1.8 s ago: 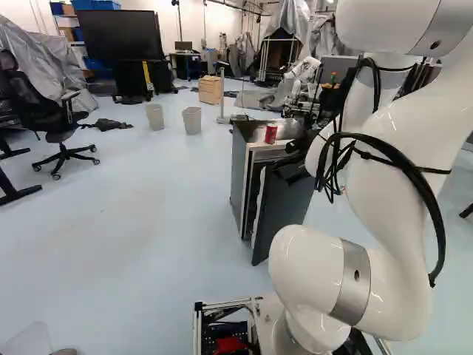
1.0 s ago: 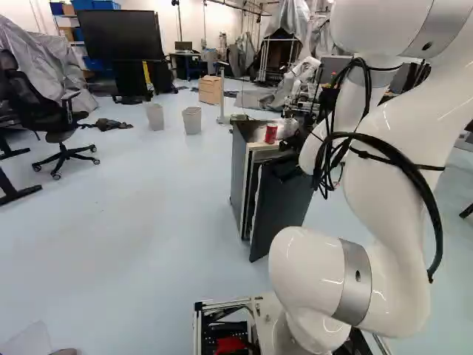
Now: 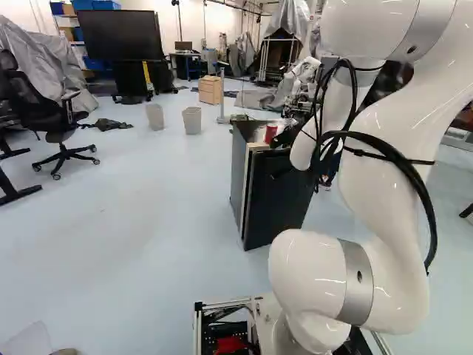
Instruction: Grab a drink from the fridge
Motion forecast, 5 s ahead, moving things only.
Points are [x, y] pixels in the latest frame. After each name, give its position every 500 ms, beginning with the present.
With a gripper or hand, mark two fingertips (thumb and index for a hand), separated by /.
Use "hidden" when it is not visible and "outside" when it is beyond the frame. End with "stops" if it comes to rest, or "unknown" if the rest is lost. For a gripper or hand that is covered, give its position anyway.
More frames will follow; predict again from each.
black wheeled office chair: [49, 116] [49, 116] [49, 116] [49, 116] [49, 116] [49, 119] [49, 126] [49, 137] [49, 153] [35, 174] [11, 189]
human hand on the left: outside outside [171, 89]/[173, 92] outside outside outside outside [5, 74]/[4, 81] outside outside outside
robot's right gripper: [272, 176]/[292, 163] [268, 174]/[287, 161] [264, 172]/[283, 159] [266, 176]/[285, 162] [263, 179]/[284, 166] [256, 172]/[280, 163] [254, 165]/[281, 161] [254, 153]/[283, 153] [257, 144]/[285, 147] [251, 139]/[279, 142] [253, 133]/[280, 136]

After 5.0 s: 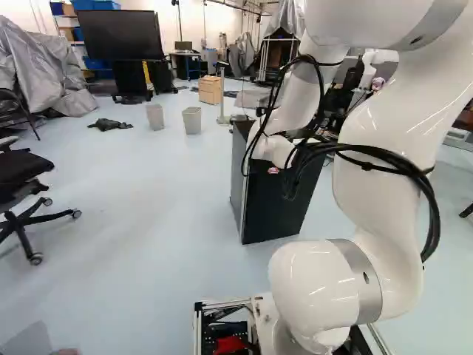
robot's right gripper: [253, 133]/[280, 136] [254, 133]/[281, 136] [256, 131]/[282, 133] [260, 130]/[281, 132] [265, 129]/[275, 130] [266, 122]/[276, 123] [266, 119]/[276, 120] [265, 121]/[275, 122] [262, 126]/[273, 126] [258, 136]/[269, 137] [255, 148]/[267, 148]

